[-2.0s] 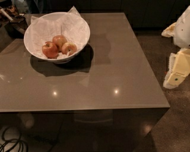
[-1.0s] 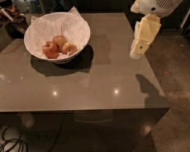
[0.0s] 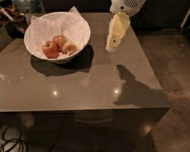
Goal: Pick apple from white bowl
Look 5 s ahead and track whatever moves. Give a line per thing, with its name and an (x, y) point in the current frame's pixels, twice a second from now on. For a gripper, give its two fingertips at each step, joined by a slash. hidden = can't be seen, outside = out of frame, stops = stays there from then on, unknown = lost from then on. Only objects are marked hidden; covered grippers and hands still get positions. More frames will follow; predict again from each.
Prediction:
robot gripper: (110, 50)/(112, 11) (101, 48)/(105, 12) (93, 47)/(97, 12) (85, 44)/(91, 12) (80, 41)/(86, 11) (75, 40)/(82, 12) (70, 40)/(79, 13) (64, 40)/(76, 17) (61, 42)/(75, 21) (60, 43)/(74, 24) (59, 43)/(75, 26)

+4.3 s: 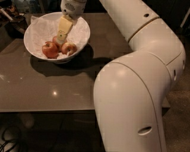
robot gripper: (60, 43)/(74, 24) (59, 43)/(75, 25) (59, 44)/(75, 27) (59, 45)/(75, 28) (58, 45)/(75, 29) (59, 47)/(75, 33) (60, 49)/(76, 35) (61, 50)/(76, 38) (61, 51)/(76, 39) (62, 52)/(75, 40) (62, 54)/(76, 42)

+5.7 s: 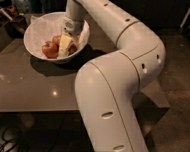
red-yellow apple: (69, 49) (69, 49) (69, 49) (68, 49) (67, 47) (67, 46) (65, 42) (64, 37) (63, 34) (63, 31) (61, 27)
robot gripper: (62, 57)/(76, 45) (62, 57)/(75, 45) (63, 56)/(74, 45) (63, 56)/(73, 45) (62, 53)/(72, 42) (61, 51)/(72, 41) (59, 47)/(70, 37) (58, 43)/(69, 33) (58, 40)/(68, 29) (58, 38)/(67, 26) (57, 36)/(65, 22)

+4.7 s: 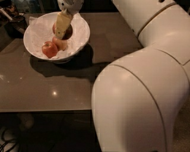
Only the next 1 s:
red-yellow apple: (63, 30) (60, 26) (56, 21)
robot gripper: (58, 38)/(67, 25) (56, 35)/(64, 21) (54, 32)/(61, 16)

